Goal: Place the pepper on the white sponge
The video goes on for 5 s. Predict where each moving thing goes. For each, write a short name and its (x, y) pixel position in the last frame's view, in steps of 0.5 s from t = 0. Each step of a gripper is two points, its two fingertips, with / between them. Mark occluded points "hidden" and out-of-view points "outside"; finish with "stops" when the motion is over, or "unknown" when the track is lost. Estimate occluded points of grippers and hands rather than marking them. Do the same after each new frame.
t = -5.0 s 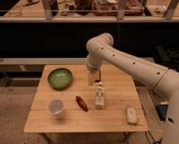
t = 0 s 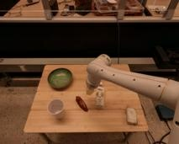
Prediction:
robot's right gripper: (87, 94)/(88, 83) (83, 100)/(84, 83) (80, 106)/(82, 89) (79, 104)/(81, 93) (80, 105)/(81, 95) (82, 108)/(83, 98) (86, 107)/(88, 97) (81, 108)/(83, 95) (83, 107)/(85, 90) (83, 106)/(86, 90) (81, 106)/(84, 91)

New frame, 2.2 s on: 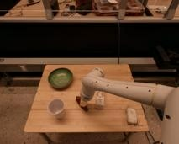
dark red pepper: (82, 103) (82, 103) (82, 103) (82, 103) (82, 103) (82, 103) (82, 103) (83, 103) (83, 102) (84, 101) (85, 101)
robot's right gripper: (81, 106)/(82, 96) (84, 107)/(85, 98) (85, 107)/(86, 97) (82, 108)/(84, 92) (83, 107)/(86, 90) (83, 106)/(86, 90) (80, 106)/(83, 92) (79, 104)/(81, 96) (78, 105)/(80, 97) (78, 104)/(79, 99) (80, 105)/(81, 98)

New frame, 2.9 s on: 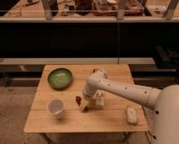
dark red pepper: (82, 103) (82, 103) (83, 102) (84, 102) (85, 101) (86, 100) (86, 100) (87, 99) (88, 99) (89, 98) (89, 97)
robot's right gripper: (81, 106)/(84, 91) (79, 104)/(81, 96) (78, 105)/(80, 97) (78, 105)/(79, 98) (80, 105)/(81, 99) (81, 103)/(82, 96) (82, 104)/(83, 96) (82, 103)/(83, 96) (86, 102)/(87, 95) (91, 100)/(91, 93) (91, 100)/(92, 93)

